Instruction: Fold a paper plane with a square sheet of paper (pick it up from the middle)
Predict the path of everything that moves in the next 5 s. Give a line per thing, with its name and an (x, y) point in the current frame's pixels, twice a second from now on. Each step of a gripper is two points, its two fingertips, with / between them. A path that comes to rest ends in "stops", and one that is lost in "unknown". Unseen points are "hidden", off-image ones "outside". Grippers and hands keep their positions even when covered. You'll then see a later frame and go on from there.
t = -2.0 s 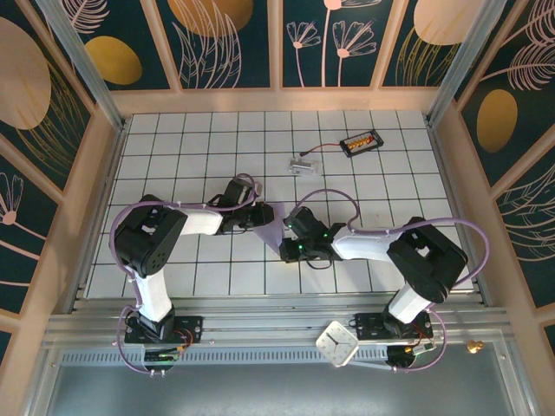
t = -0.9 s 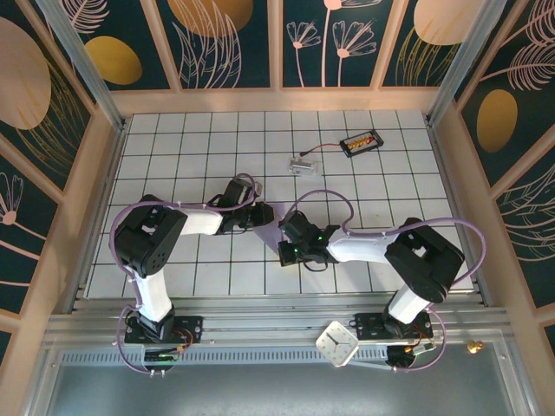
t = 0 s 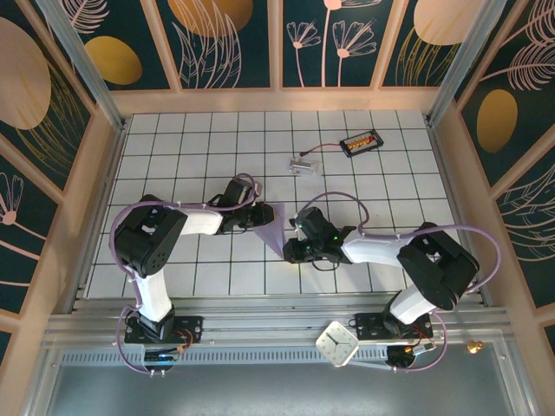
robot's right gripper: (285, 255)/(288, 255) (282, 253)/(283, 253) (283, 257)/(284, 257) (284, 258)/(285, 258) (284, 260)/(285, 260) (292, 265)/(292, 265) (281, 248)/(281, 247) (279, 250)/(280, 250) (284, 256)/(284, 256) (278, 246)/(278, 246) (279, 252)/(279, 252)

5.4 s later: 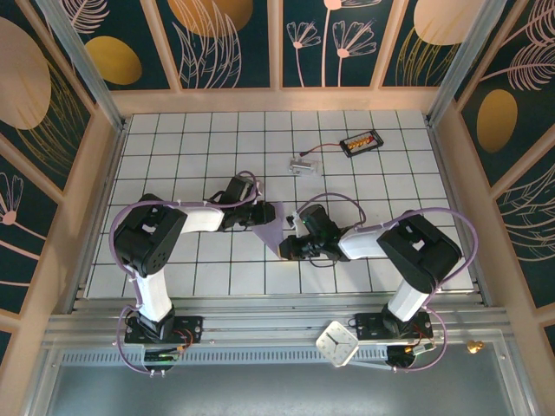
robot's left gripper: (266, 216)/(273, 214) (265, 199)/(275, 198) (273, 233)/(274, 232) (279, 239)/(279, 239) (281, 236)/(281, 236) (275, 216)/(275, 216) (268, 230)/(269, 230) (269, 235)/(270, 234) (270, 235)/(270, 235) (269, 228)/(270, 228) (264, 223)/(265, 223)
robot's right gripper: (280, 253)/(280, 253) (281, 253)/(281, 253) (282, 253)/(282, 253) (282, 253)/(282, 253) (282, 253)/(282, 253) (282, 254)/(282, 254) (282, 240)/(282, 240) (269, 247)/(269, 247) (272, 249)/(272, 249) stops

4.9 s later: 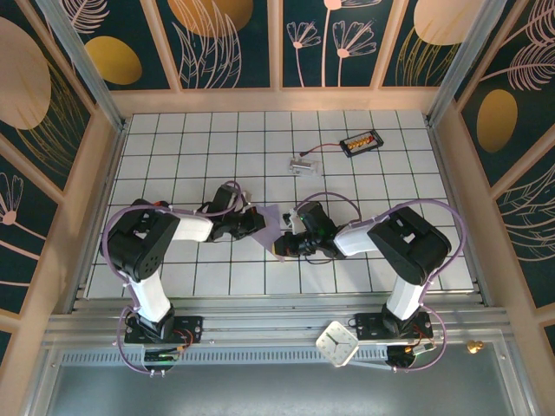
robot's left gripper: (264, 224)/(264, 224) (259, 210)/(259, 210) (254, 214)/(254, 214) (256, 220)/(256, 219) (258, 217)/(259, 217) (261, 214)/(261, 214) (253, 197)/(253, 197) (260, 203)/(261, 202) (266, 213)/(266, 213) (268, 209)/(268, 209) (269, 204)/(269, 204)
robot's right gripper: (275, 251)/(275, 251) (276, 252)/(277, 252) (276, 236)/(277, 236) (265, 241)/(266, 241) (272, 245)/(272, 245) (275, 246)/(276, 246) stops

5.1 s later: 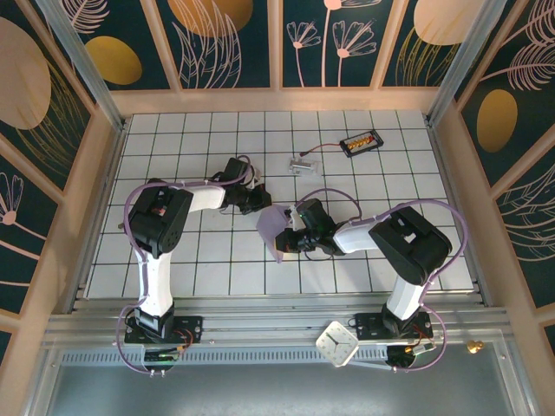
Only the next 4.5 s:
robot's left gripper: (269, 203)/(269, 203) (247, 193)/(251, 191) (249, 213)/(256, 209) (250, 214)/(257, 210) (250, 215)/(257, 210) (243, 206)/(251, 201) (227, 208)/(237, 202) (235, 213)/(244, 208) stops
robot's right gripper: (277, 247)/(277, 248) (282, 251)/(282, 251) (290, 230)/(296, 231) (285, 237)/(289, 237) (283, 234)/(284, 234) (311, 202)/(311, 202) (273, 234)/(279, 232) (276, 220)/(288, 220) (276, 227)/(286, 228) (274, 222)/(283, 223)

